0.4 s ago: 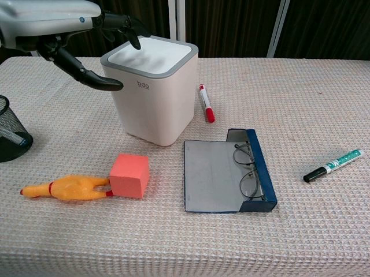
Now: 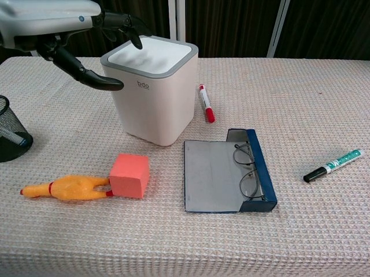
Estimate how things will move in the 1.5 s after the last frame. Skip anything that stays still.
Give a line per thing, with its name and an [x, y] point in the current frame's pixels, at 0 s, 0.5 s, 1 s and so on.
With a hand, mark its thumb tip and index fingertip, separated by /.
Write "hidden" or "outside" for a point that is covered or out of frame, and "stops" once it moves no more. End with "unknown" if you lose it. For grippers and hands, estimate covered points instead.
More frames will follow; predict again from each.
white trash bin lid: [150, 55] [152, 56] [149, 45] [164, 31]
five-fingered robot hand: [123, 85]/[140, 48] [127, 97]/[143, 60] [118, 75]/[131, 39] outside

